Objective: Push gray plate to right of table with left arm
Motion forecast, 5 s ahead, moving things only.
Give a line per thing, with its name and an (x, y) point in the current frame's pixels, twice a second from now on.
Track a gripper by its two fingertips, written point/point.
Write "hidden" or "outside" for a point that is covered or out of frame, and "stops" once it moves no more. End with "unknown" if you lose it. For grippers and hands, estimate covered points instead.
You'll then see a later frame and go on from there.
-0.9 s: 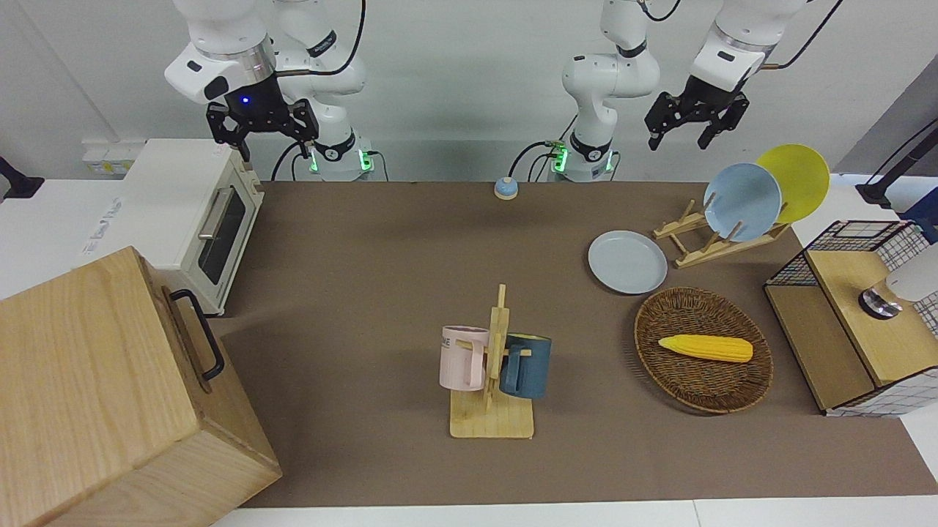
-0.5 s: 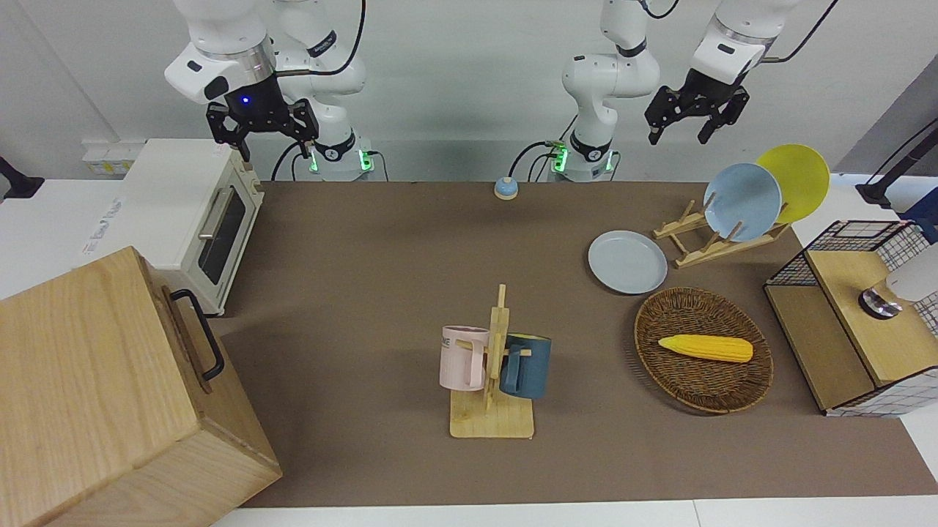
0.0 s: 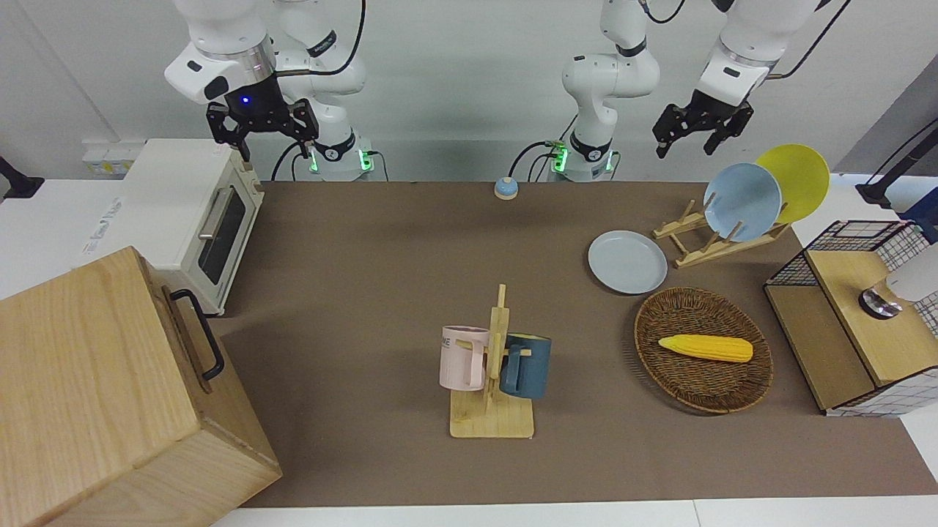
gray plate: (627, 262) (627, 262) (627, 262) (627, 262) (627, 262) (627, 262) (627, 262) (627, 262) (627, 262) (619, 262) (592, 260)
robot's left gripper: (661, 155)/(705, 152) (663, 163)/(706, 159) (663, 186)/(704, 181) (664, 216)/(702, 211) (663, 226)/(701, 221) (658, 237)/(694, 232) (647, 245)/(679, 240) (643, 247)/(670, 243) (641, 251)/(667, 247) (648, 254)/(655, 253) (640, 255)/(641, 255)

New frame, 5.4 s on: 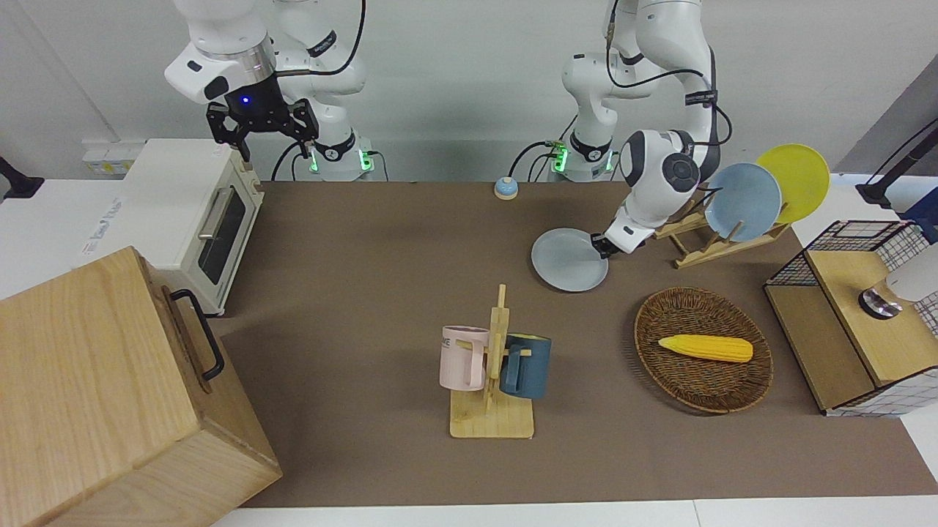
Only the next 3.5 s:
gray plate: (570, 259) (517, 252) (463, 245) (435, 244) (411, 244) (399, 244) stops
robot's left gripper: (601, 255)/(602, 255) (540, 246)/(541, 246) (494, 241)/(495, 241) (455, 237)/(456, 237) (431, 239)/(436, 238) (446, 244)/(481, 245) (576, 226)/(616, 229) (651, 163)/(695, 161)

